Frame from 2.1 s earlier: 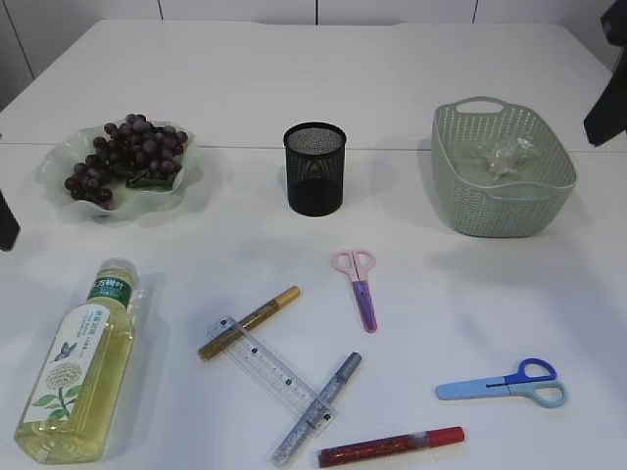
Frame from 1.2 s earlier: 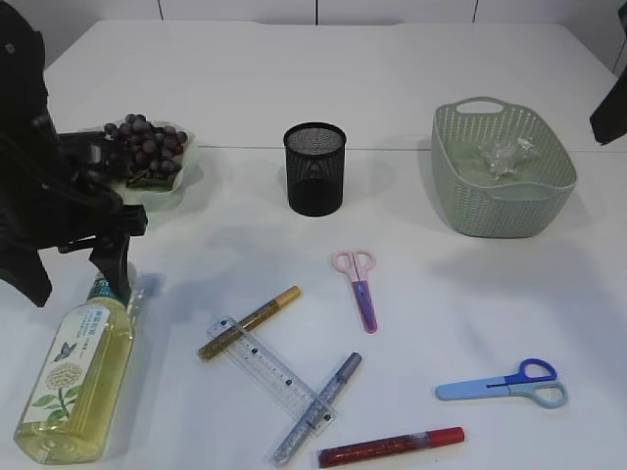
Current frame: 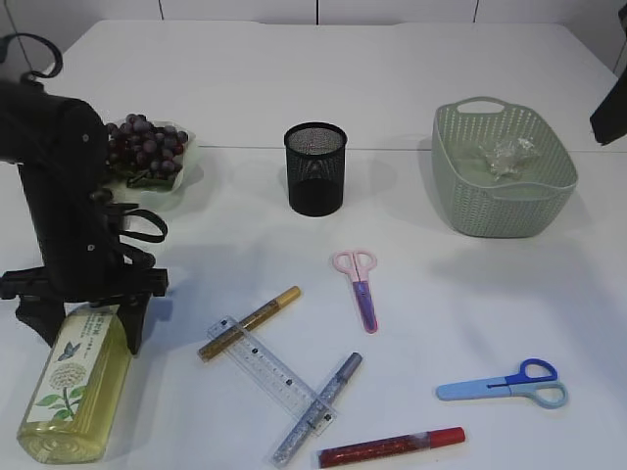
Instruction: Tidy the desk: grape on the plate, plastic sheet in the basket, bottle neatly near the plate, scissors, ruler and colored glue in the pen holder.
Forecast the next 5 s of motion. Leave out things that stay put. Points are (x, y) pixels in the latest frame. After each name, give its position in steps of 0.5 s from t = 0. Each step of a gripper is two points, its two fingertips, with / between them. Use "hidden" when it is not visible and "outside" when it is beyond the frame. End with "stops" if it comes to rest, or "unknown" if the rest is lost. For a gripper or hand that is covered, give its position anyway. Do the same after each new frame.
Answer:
bottle of yellow tea: (82, 363) (82, 363) (75, 361) (39, 341) (3, 265) (2, 301) (4, 277) (9, 242) (22, 251) (40, 231) (60, 206)
robot's left gripper: (69, 350)/(130, 348) (75, 353)/(131, 350) (75, 353)/(122, 352) (39, 330)/(89, 329) outside outside outside outside outside/(37, 215) (20, 195)/(57, 195) (53, 189)/(87, 190)
robot's right gripper: (599, 130)/outside (600, 130)/outside (600, 130)/outside (605, 132)/outside (608, 132)/outside (610, 133)/outside (616, 134)/outside (624, 136)/outside stops

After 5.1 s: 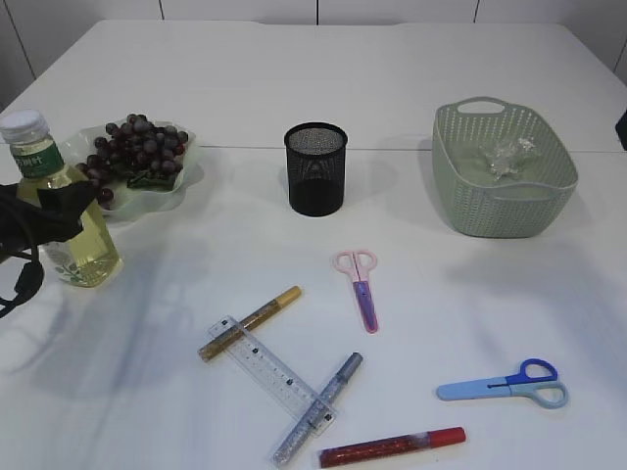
robot's left gripper: (57, 189)/(91, 190) (62, 190)/(96, 192) (59, 188)/(103, 193) (44, 147)/(91, 155) (21, 118)/(71, 127) outside/(28, 98) outside outside/(38, 159) (6, 255)/(34, 252) outside outside

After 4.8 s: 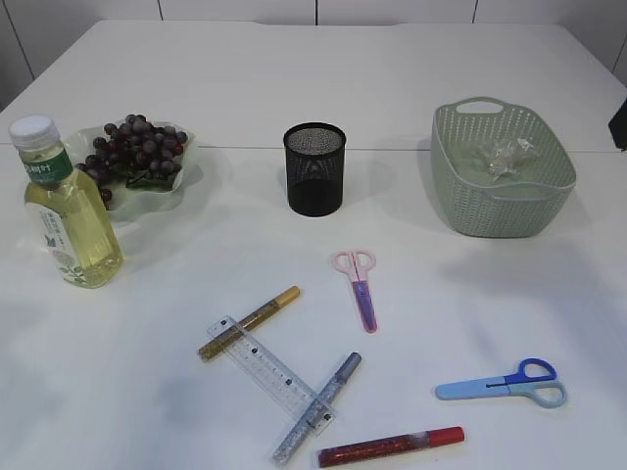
robot's right gripper: (620, 135)/outside (616, 143)/outside (550, 213)/(591, 217) (467, 261)/(506, 263) (408, 229)/(443, 229) (404, 247)/(438, 247) (352, 235)/(382, 236) (350, 254)/(379, 254) (339, 270)/(367, 271) (345, 273)/(375, 272) (346, 277)/(375, 277)

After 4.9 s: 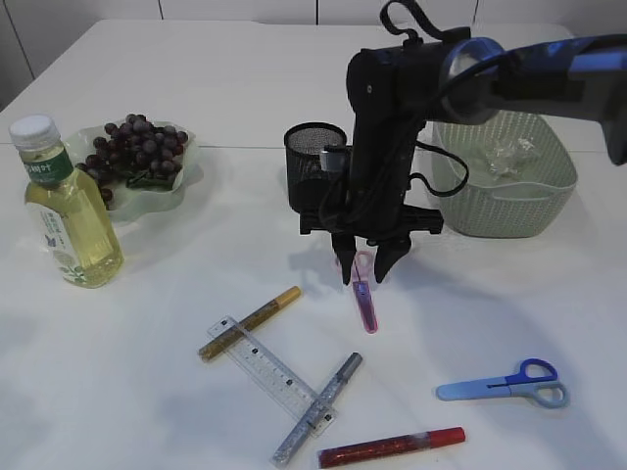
robot's right gripper: (346, 276)/(375, 275) (350, 278)/(380, 276) (350, 278)/(380, 276) (353, 277)/(382, 275) (346, 296)/(375, 293) (348, 300)/(377, 296) (350, 300)/(375, 297) (356, 299)/(371, 297) (356, 298)/(371, 296) (355, 299)/(370, 296) (351, 291)/(366, 288)

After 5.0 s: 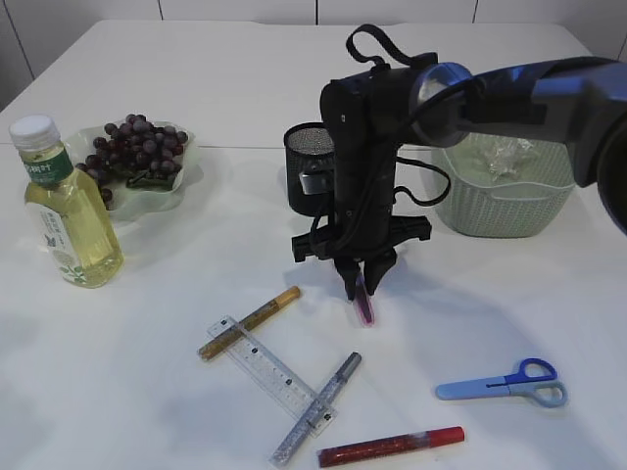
pink scissors with purple sheath: (357, 278) (350, 260) (343, 242) (339, 192) (320, 131) (289, 47) (298, 48) (301, 62) (303, 82) (307, 98) (307, 102)
robot's right gripper: (351, 292)/(366, 289) (344, 276)/(359, 272) (342, 258)/(356, 251) (344, 209)/(359, 202) (325, 156)/(339, 148) (295, 68)/(310, 61) (300, 66)/(314, 60) (297, 82)/(310, 76) (305, 93)/(317, 87) (304, 115)/(316, 109) (304, 114)/(315, 108)

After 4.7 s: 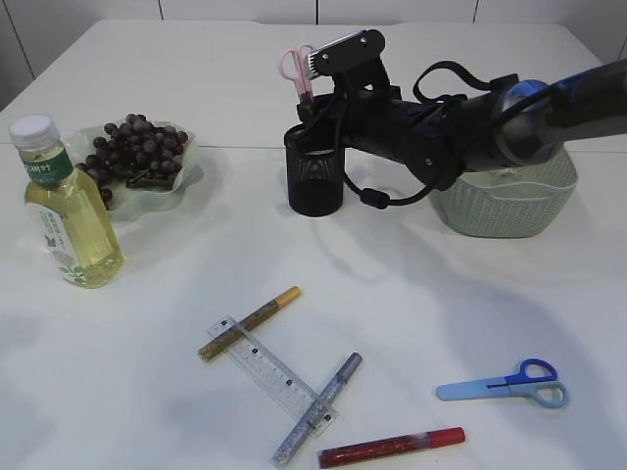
pink scissors with purple sheath: (307, 101) (307, 103) (308, 106) (309, 114) (309, 116) (310, 144) (312, 172) stops
robot's right gripper: (303, 113)/(315, 107) (304, 114)/(315, 108) (305, 118)/(316, 112) (306, 125)/(318, 119) (306, 127)/(318, 121) (305, 128)/(320, 120) (306, 129)/(322, 121) (344, 102)/(363, 99) (384, 132)/(407, 133) (378, 157)/(418, 163) (377, 183)/(431, 193)

